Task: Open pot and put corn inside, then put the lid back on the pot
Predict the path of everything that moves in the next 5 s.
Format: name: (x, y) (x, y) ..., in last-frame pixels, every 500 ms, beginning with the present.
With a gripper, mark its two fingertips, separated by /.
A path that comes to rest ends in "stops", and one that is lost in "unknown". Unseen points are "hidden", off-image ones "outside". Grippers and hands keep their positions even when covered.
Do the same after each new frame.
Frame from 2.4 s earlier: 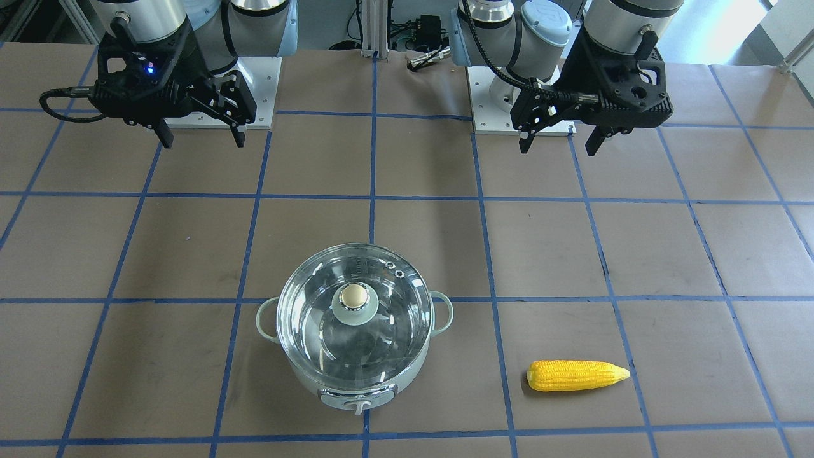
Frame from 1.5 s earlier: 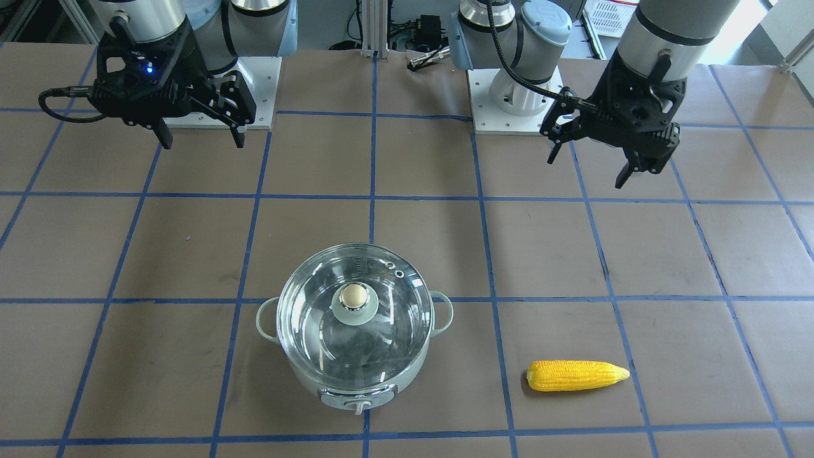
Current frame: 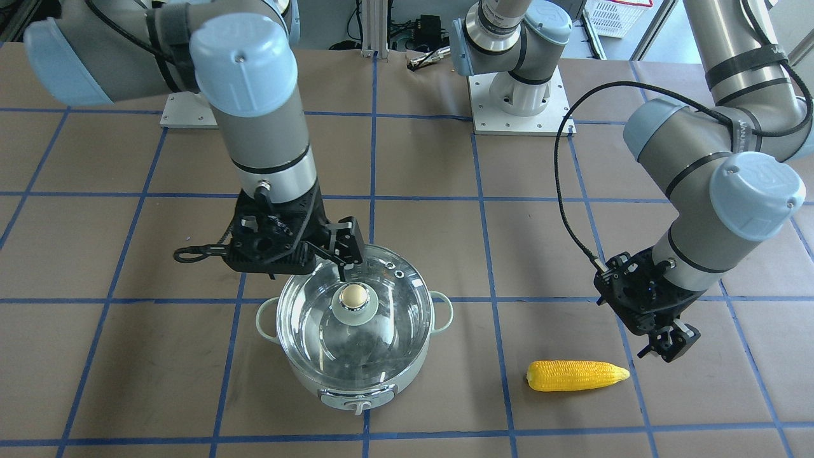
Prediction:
glass pot lid: (354, 314) (354, 314) (354, 314) (354, 314) (316, 285) (251, 236) (225, 204) (205, 174) (198, 164) stops
yellow corn cob: (576, 375) (576, 375) (576, 375) (576, 375) (578, 375) (582, 374) (538, 341) (488, 303) (445, 296) (405, 303) (365, 310)
robot's left gripper: (641, 351)/(603, 304) (627, 376)/(596, 327) (614, 394)/(588, 346) (601, 398)/(578, 352) (594, 398)/(573, 353) (597, 386)/(586, 364) (589, 347)/(578, 324) (513, 308)/(508, 290) (444, 304)/(438, 286) (401, 310)/(396, 292) (381, 321)/(376, 304)
robot's right gripper: (339, 279)/(275, 276) (378, 302)/(320, 298) (378, 311)/(324, 307) (367, 313)/(336, 311) (363, 303)/(330, 301) (276, 231)/(238, 232) (213, 166)/(174, 170) (216, 152)/(178, 157) stops

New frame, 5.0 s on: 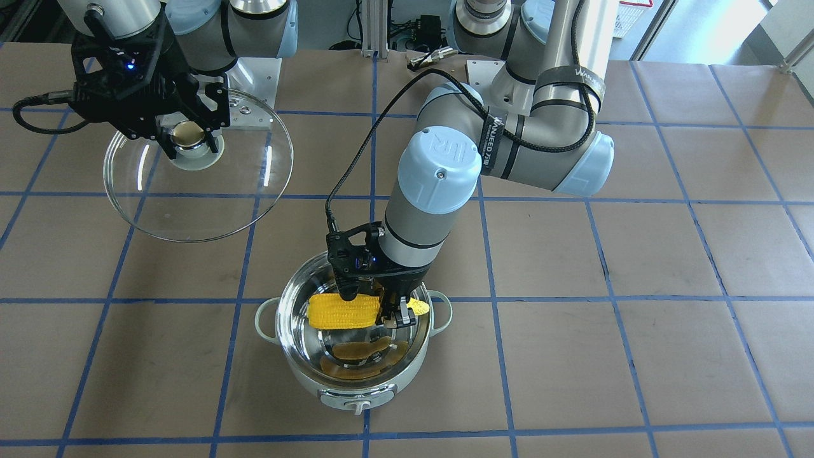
glass pot lid: (198, 164) (197, 167) (197, 167) (231, 202) (273, 246) (311, 280) (340, 298) (351, 309) stops
yellow corn cob: (365, 310) (362, 322) (353, 320) stops
robot's left gripper: (381, 321)/(376, 304) (378, 331)/(371, 312) (392, 331)/(367, 284) (456, 308)/(409, 267) (562, 287)/(501, 263) (601, 236)/(538, 231) (603, 223)/(540, 221) (599, 221)/(537, 219) (592, 217)/(531, 215) (592, 191)/(530, 189) (589, 190)/(528, 189)
robot's right gripper: (216, 153)/(178, 158) (215, 154)/(177, 159) (215, 155)/(177, 159) (215, 159)/(176, 164) (251, 215)/(213, 220) (336, 276)/(301, 281) (359, 297)/(326, 301) (363, 301)/(332, 305) (364, 308)/(332, 312) (366, 309)/(334, 313) (370, 307)/(339, 311)

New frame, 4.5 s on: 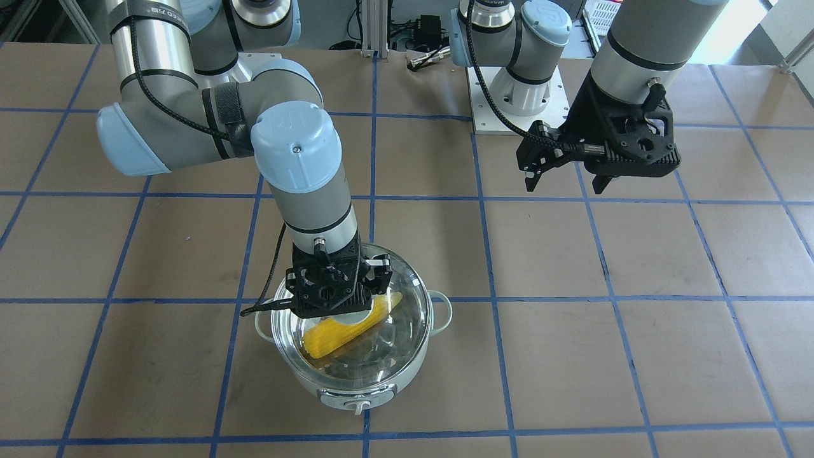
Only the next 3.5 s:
robot's right gripper: (366, 309)/(334, 313) (370, 307)/(339, 311) (366, 307)/(335, 310) (365, 307)/(334, 310) (376, 303)/(325, 308) (337, 263)/(272, 266) (250, 201)/(181, 201) (224, 182)/(155, 181)

